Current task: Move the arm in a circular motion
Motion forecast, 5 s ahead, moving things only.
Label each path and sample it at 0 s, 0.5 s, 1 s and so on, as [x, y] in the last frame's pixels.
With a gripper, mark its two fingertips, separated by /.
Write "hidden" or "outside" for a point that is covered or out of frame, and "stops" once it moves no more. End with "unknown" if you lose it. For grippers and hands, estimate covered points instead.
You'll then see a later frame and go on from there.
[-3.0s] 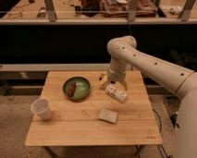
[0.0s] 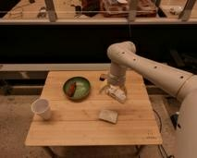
robot's right gripper: [123, 94]/[101, 94] [141, 106]/[120, 101] [148, 114]/[126, 109] [134, 125]/[111, 121] [109, 128]/[86, 128] [88, 114]/[67, 118] [87, 97]/[68, 99] [104, 92]/[85, 91] [113, 81]/[96, 78] [113, 80]/[94, 80] [105, 82]/[84, 83]

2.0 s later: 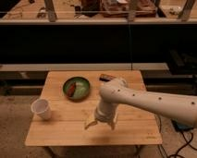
robot's right gripper: [109, 128]/[86, 128] [88, 114]/[67, 118] [87, 97]/[68, 99] [104, 92]/[85, 91] [113, 81]/[96, 78] [113, 80]/[94, 80] [105, 82]/[84, 83] [115, 84]/[95, 85] [126, 87]/[106, 88] [121, 92]/[100, 93] [119, 92]/[98, 94]

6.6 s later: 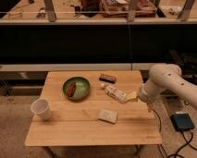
robot's right gripper: [146, 110]/[125, 103] [150, 115]/[129, 109] [133, 122]/[111, 118] [113, 121]/[92, 118] [107, 102]/[88, 102] [114, 89]/[96, 87] [130, 93]/[112, 88] [136, 113]/[117, 105] [135, 127]/[113, 119] [121, 118]/[99, 114] [103, 109]/[81, 106]

